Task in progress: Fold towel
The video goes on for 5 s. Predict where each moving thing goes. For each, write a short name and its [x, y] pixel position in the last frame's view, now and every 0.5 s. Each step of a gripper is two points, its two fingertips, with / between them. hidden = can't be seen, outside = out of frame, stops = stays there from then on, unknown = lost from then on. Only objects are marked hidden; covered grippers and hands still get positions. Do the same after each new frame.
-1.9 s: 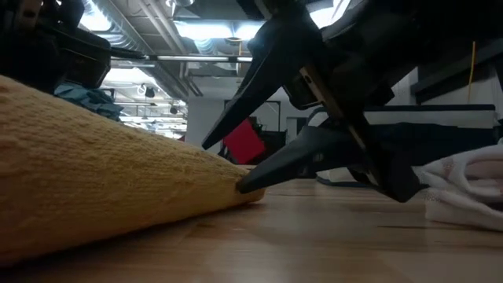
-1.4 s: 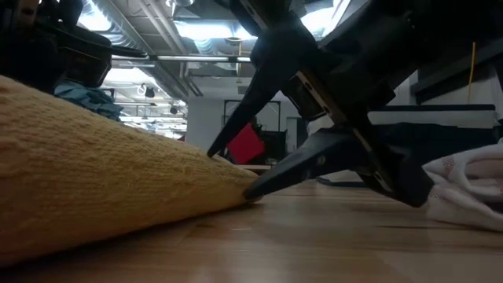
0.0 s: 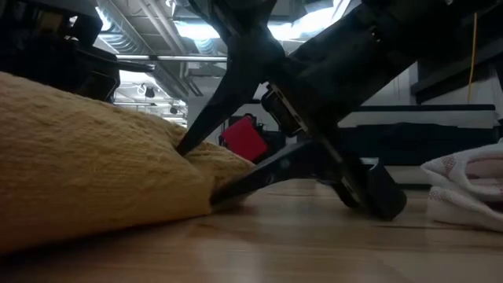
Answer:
yellow towel: [94, 167] [96, 154] [99, 127] [149, 114] [236, 106] [373, 114] [429, 91] [448, 97] [457, 111] [467, 124] [466, 125]
left gripper: [47, 141]/[59, 177] [57, 128]/[65, 153] [73, 85]/[80, 103] [102, 35]/[108, 47] [145, 28]/[149, 38] [295, 35]/[299, 46] [432, 42]/[436, 52] [469, 63]/[473, 74] [480, 89]/[484, 100] [491, 114]/[495, 126] outside
right gripper: [178, 153]/[211, 202] [179, 137]/[201, 172] [180, 91]/[195, 115] [248, 39]/[255, 55] [366, 43]/[373, 47] outside outside outside outside outside outside

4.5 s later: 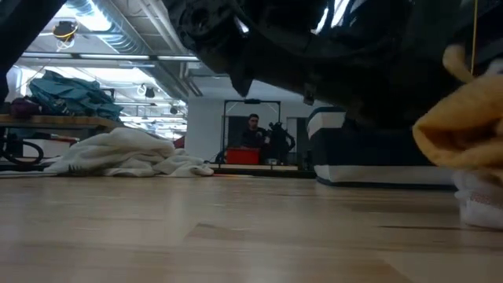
yellow towel: [467, 124] [466, 125] [464, 125] [464, 138] [465, 169] [467, 189] [460, 161] [460, 180] [458, 181] [454, 157] [454, 157]
left gripper: [491, 114]/[495, 126] outside outside outside [496, 148]/[501, 152] [491, 190]/[498, 186] outside outside [495, 195]/[501, 190] outside [158, 82]/[163, 81]

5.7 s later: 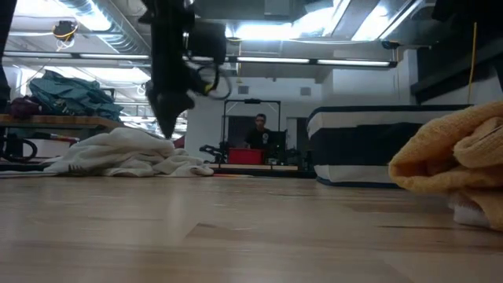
white checked towel: [127, 156] [127, 156] [127, 156] [127, 156] [134, 155] [156, 150] [191, 130] [190, 114] [182, 108] [175, 103] [168, 101]
left gripper: [167, 139]/[170, 138] [128, 167]/[131, 166] [133, 171]/[136, 170] [137, 175]/[141, 174] [156, 160]/[160, 159] [196, 113]/[200, 112] [232, 47]/[236, 45] outside outside outside outside
right gripper: outside outside outside outside outside outside outside outside outside [237, 14]/[258, 29] [207, 4]/[229, 24]

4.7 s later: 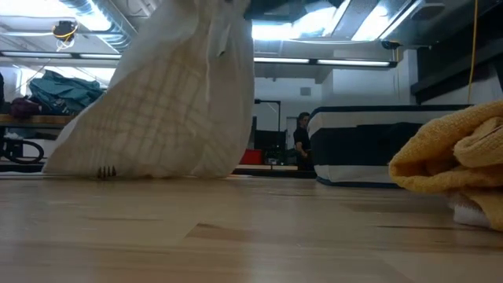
white checked towel: [171, 101] [165, 101] [165, 101] [165, 101] [165, 101] [162, 99] stops
right gripper: [226, 2]/[244, 18] [194, 6]/[219, 28] [167, 42]/[195, 59] [173, 69]/[198, 80] [188, 91]/[200, 95] [202, 70]/[207, 72] [194, 51]/[199, 55] [166, 52]/[182, 64] [142, 46]/[172, 70] [140, 58]/[173, 82] [157, 88]/[182, 103]

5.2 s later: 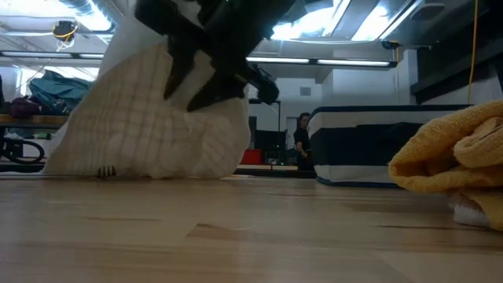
right gripper: [165, 98]/[188, 110] [134, 57]/[158, 78] [105, 19]/[130, 47] outside outside outside outside outside [168, 40]/[190, 52] [171, 53]/[196, 61] [171, 83]/[193, 88]

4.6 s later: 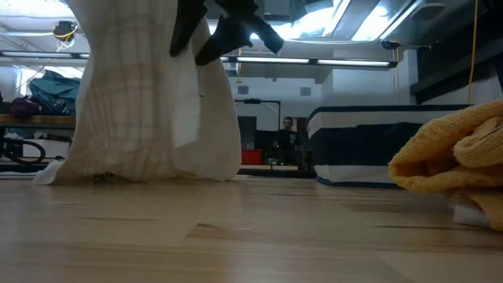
white checked towel: [151, 97] [151, 98] [151, 99] [149, 99] [141, 96] [148, 89] [154, 88] [170, 140] [175, 140] [176, 140] [179, 140]
left gripper: outside outside outside outside outside outside outside outside outside [241, 26]/[253, 27] [214, 69]/[224, 71]
right gripper: [172, 56]/[197, 64] [171, 90]/[191, 94] [170, 124]/[185, 125] [182, 126]/[193, 126] [222, 64]/[227, 66] outside outside outside outside outside outside

